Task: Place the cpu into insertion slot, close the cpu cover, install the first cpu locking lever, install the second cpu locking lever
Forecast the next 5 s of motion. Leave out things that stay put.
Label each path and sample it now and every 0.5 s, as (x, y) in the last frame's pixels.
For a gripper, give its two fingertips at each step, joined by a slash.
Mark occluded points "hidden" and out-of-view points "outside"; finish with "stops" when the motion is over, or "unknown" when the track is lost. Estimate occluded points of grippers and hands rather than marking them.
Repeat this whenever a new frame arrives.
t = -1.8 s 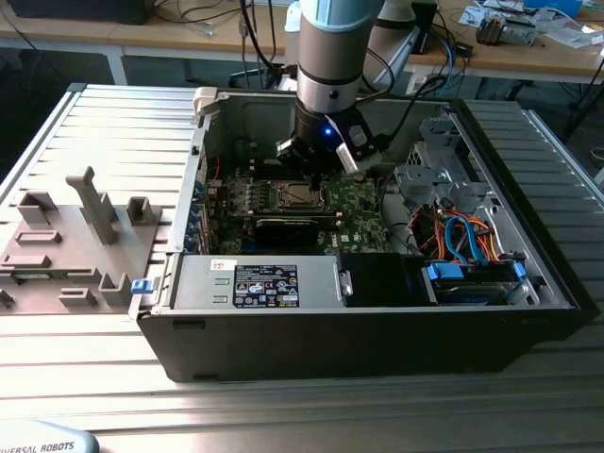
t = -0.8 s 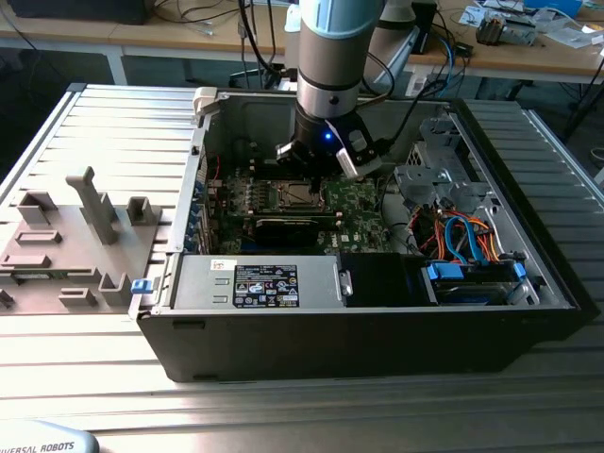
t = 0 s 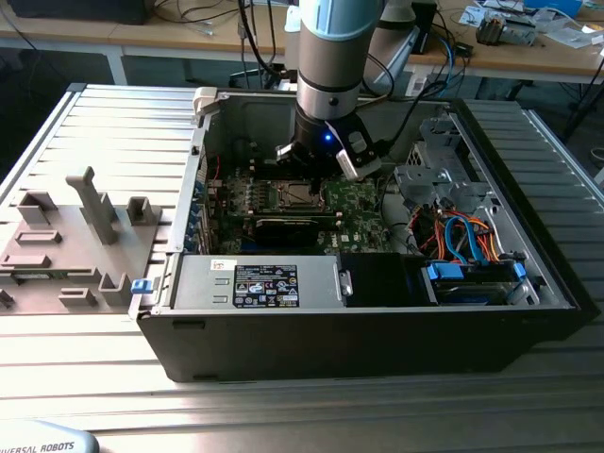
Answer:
metal CPU locking lever: (312, 196) (312, 196) (312, 196) (312, 196) (311, 197) (308, 198) (306, 199) (303, 200) (300, 201) (297, 205) (295, 207)
gripper: (315, 190)/(315, 191) (315, 191)/(315, 191) (315, 192)/(315, 192) (315, 193)/(315, 193) (315, 194)/(315, 194) (314, 198)/(314, 198) (312, 200)/(312, 200) (306, 201)/(306, 201) (299, 203)/(299, 203) (290, 209)/(290, 209) (282, 213)/(281, 213)

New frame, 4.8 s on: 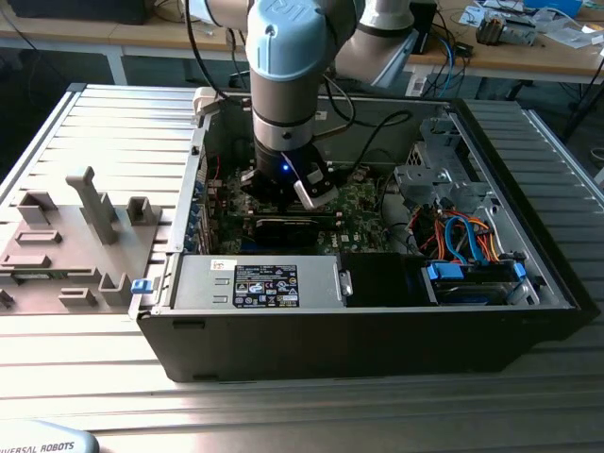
gripper: (285, 212)/(284, 212) (279, 212)/(278, 212) (277, 210)/(277, 210) (276, 210)/(276, 210) (276, 208)/(276, 208) (276, 208)/(275, 208) (276, 207)/(275, 207) (276, 207)/(275, 207) (281, 208)/(281, 208) (292, 207)/(292, 207) (302, 206)/(302, 206)

